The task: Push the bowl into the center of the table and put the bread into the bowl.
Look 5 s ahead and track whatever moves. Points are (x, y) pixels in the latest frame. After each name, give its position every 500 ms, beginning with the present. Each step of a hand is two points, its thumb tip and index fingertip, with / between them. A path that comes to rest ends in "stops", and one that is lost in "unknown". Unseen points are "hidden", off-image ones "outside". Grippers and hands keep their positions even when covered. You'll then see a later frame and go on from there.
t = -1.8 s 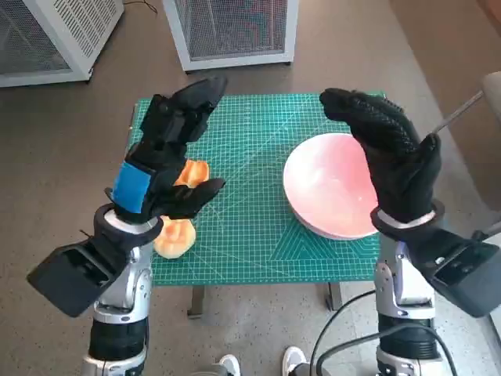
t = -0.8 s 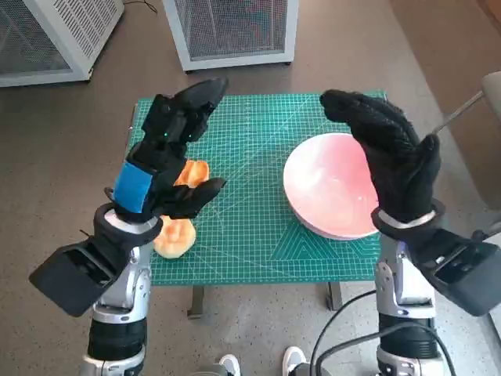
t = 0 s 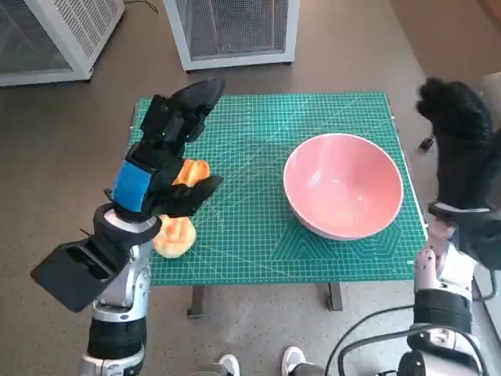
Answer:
pink bowl: (343, 186) (343, 186) (343, 186) (327, 189) (306, 192) (280, 191) (275, 191) (271, 191) stops
hand on the left: (220, 179)/(222, 81) (219, 178)/(220, 81) (217, 177)/(217, 82) (213, 179)/(212, 84) (207, 181)/(207, 85) (196, 188)/(193, 92) (185, 185)/(179, 91) (174, 181)/(164, 90) (164, 177)/(152, 88) (166, 175)/(153, 83) (175, 181)/(165, 87)
hand on the right: (499, 132)/(431, 82) (491, 139)/(435, 106) (482, 147)/(438, 130) (452, 151)/(412, 138) (417, 154)/(380, 141) (394, 141)/(356, 129) (404, 117)/(360, 102) (414, 93)/(364, 76) (427, 81)/(363, 56) (442, 116)/(344, 73) (439, 141)/(333, 95)

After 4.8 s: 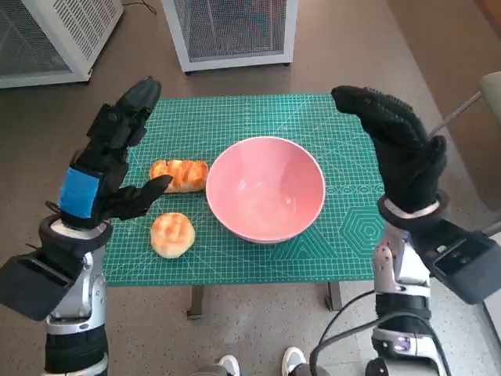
long bread loaf: (180, 175) (180, 175) (180, 175) (180, 175) (180, 175) (179, 173) (178, 166) (176, 159) (189, 157) (223, 160) (257, 164)
hand on the left: (170, 178)/(157, 84) (182, 186)/(175, 92) (182, 186)/(184, 105) (185, 189)/(195, 122) (184, 192)/(194, 136) (180, 191)/(190, 143) (178, 184)/(187, 139) (177, 177)/(184, 134) (187, 172)/(196, 132) (213, 171)/(234, 133) (240, 169)/(271, 135)
hand on the right: (440, 139)/(334, 92) (438, 144)/(332, 98) (441, 145)/(333, 100) (440, 146)/(334, 103) (441, 146)/(334, 104) (443, 147)/(335, 105) (445, 147)/(336, 104) (448, 147)/(338, 103) (448, 148)/(338, 103) (446, 149)/(335, 105) (443, 150)/(332, 107)

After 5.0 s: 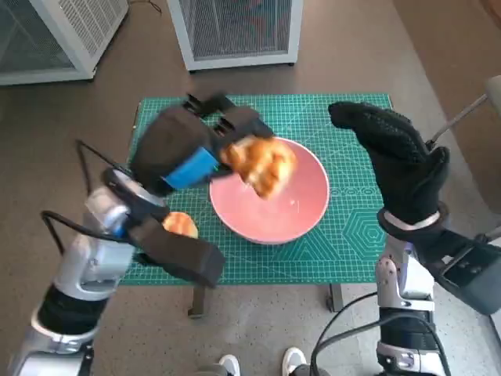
long bread loaf: (257, 164) (263, 197) (266, 204) (266, 195) (268, 187) (273, 182) (270, 186) stops
round bread bun: (173, 235) (173, 235) (173, 235) (173, 235) (173, 235) (173, 235) (173, 235) (173, 235) (173, 234) (172, 234) (180, 219)
hand on the left: (240, 169)/(271, 135) (240, 197)/(281, 149) (225, 212)/(266, 149) (200, 218)/(234, 140) (176, 227)/(204, 137) (164, 247)/(187, 162) (168, 256)/(189, 181) (168, 259)/(192, 195) (168, 257)/(192, 201) (168, 255)/(193, 207) (175, 240)/(201, 195)
hand on the right: (443, 150)/(332, 107) (444, 154)/(333, 112) (442, 156)/(331, 114) (437, 155)/(328, 114) (432, 155)/(324, 114) (430, 152)/(322, 114) (430, 151)/(321, 114) (432, 151)/(323, 115) stops

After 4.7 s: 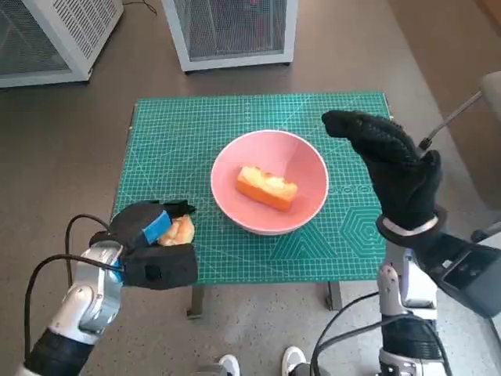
long bread loaf: (267, 188) (267, 188) (267, 188) (267, 188) (267, 188) (267, 188) (268, 185) (272, 178) (270, 183) stops
round bread bun: (172, 233) (185, 210) (197, 186) (218, 167) (263, 167) (268, 173) (271, 186) (272, 212) stops
hand on the left: (168, 254)/(193, 209) (180, 230)/(206, 185) (191, 207)/(220, 161) (210, 188)/(242, 143) (248, 188)/(290, 146) (253, 197)/(297, 145) (255, 199)/(297, 138) (254, 200)/(291, 132) (251, 191)/(276, 111) (243, 162)/(237, 59) (217, 155)/(210, 50)
hand on the right: (434, 153)/(325, 117) (433, 153)/(324, 118) (431, 154)/(324, 118) (430, 155)/(324, 119) (433, 156)/(327, 121) (434, 158)/(328, 122) (431, 159)/(325, 122) (428, 157)/(324, 123) (428, 153)/(324, 120) (436, 140)/(328, 106) (444, 123)/(329, 78)

